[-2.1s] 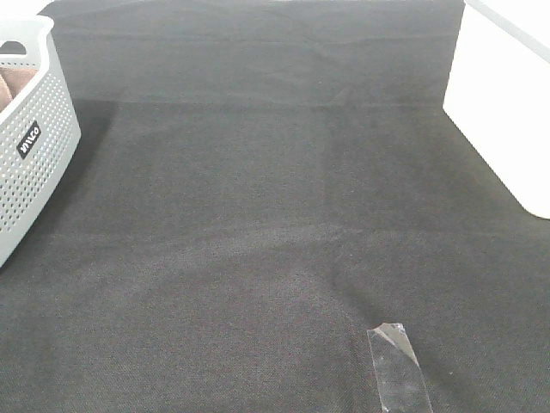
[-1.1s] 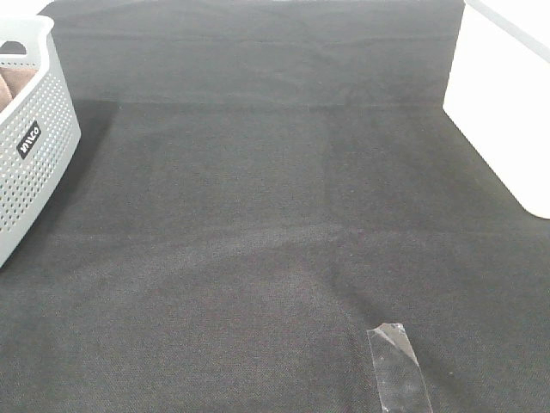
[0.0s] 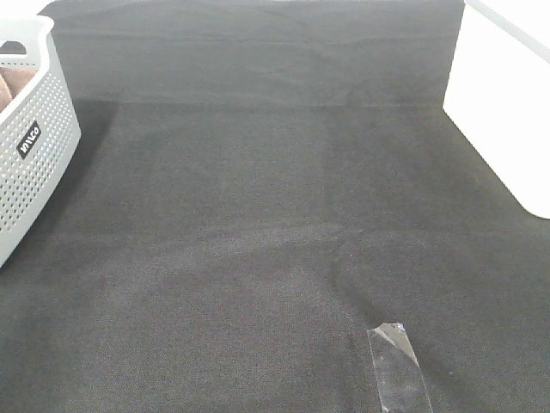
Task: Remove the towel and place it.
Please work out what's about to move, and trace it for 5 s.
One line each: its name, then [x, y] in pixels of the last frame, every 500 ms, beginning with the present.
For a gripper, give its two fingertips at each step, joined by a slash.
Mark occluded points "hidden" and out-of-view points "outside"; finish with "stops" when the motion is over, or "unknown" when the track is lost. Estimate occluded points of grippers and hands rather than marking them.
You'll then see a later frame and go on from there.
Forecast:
brown towel: [12, 88] [12, 88] [12, 88] [12, 88] [12, 88] [12, 87] [21, 77] [37, 61] [95, 52] [129, 61] [159, 65]
right gripper: outside outside outside outside outside outside outside outside [511, 112]/[514, 133] [413, 69]/[424, 91] [251, 102]/[265, 121]

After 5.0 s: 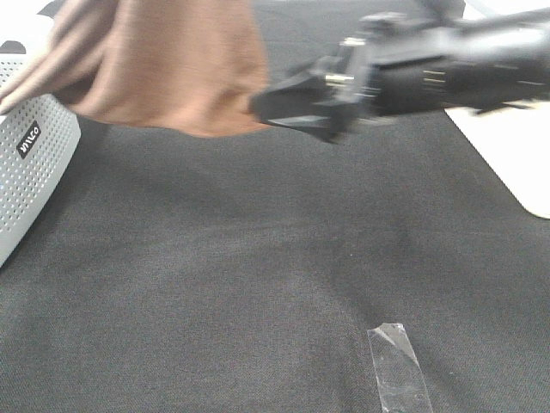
brown towel: [159, 65] [178, 69] [191, 71] [203, 74] [227, 60] [268, 83] [247, 77] [269, 63] [255, 60] [259, 62] [269, 61]
right gripper: [251, 102]/[265, 121] [230, 84]/[247, 103] [241, 95]/[256, 113] [255, 99]/[259, 111] [337, 36]/[340, 45] outside outside outside outside outside outside

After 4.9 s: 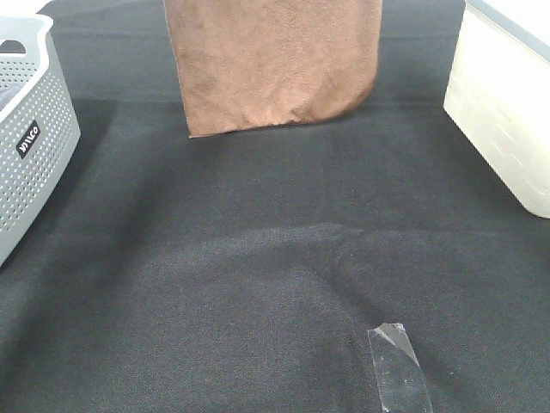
brown towel: [271, 60] [259, 63] [257, 65] [257, 67] [255, 73] [251, 91] [260, 133] [260, 235] [260, 292] [263, 299] [264, 299]
right gripper: outside outside outside outside outside outside [481, 110]/[488, 122] [494, 252]/[504, 264] [506, 373]/[515, 383] outside outside

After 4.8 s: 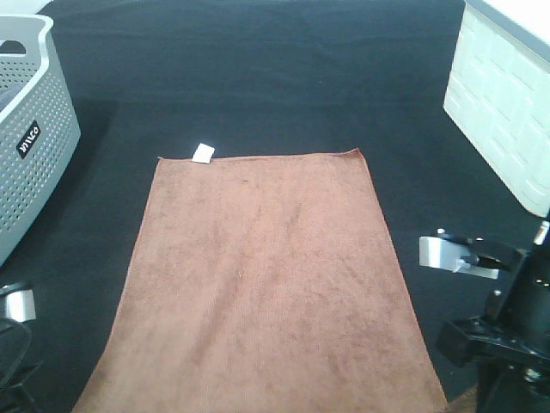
left gripper: outside outside outside outside outside [119, 327]/[41, 329] [144, 209]/[72, 208] [158, 164]/[93, 165] [164, 168]/[108, 172] [173, 172]/[124, 179] [193, 177]/[145, 181]
right gripper: outside outside outside outside outside [414, 255]/[481, 248] [411, 177]/[477, 180] [397, 148]/[458, 156] [374, 151]/[428, 161] [353, 155]/[400, 165] [333, 157]/[378, 161]

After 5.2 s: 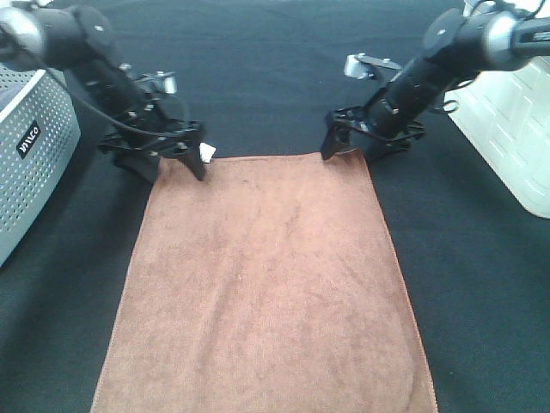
brown towel: [265, 299] [265, 299] [265, 299] [266, 283] [266, 267] [266, 254] [265, 252] [264, 262] [263, 270] stops
left gripper: [201, 180]/[153, 182] [198, 183]/[177, 183] [187, 187]/[182, 186] [187, 145]/[183, 144] [188, 102]/[184, 102] [191, 79]/[187, 78] [191, 73]/[187, 72] [196, 93]/[192, 93] [200, 117]/[195, 117] [201, 102]/[181, 100] [201, 88]/[168, 83]
right gripper: [325, 158]/[370, 160] [331, 164]/[345, 161] [337, 164]/[341, 163] [339, 123]/[343, 122] [340, 83]/[345, 82] [342, 63]/[348, 63] [347, 61]/[352, 63] [345, 87]/[350, 89] [342, 102]/[347, 103] [336, 88]/[354, 87] [330, 75]/[361, 70]

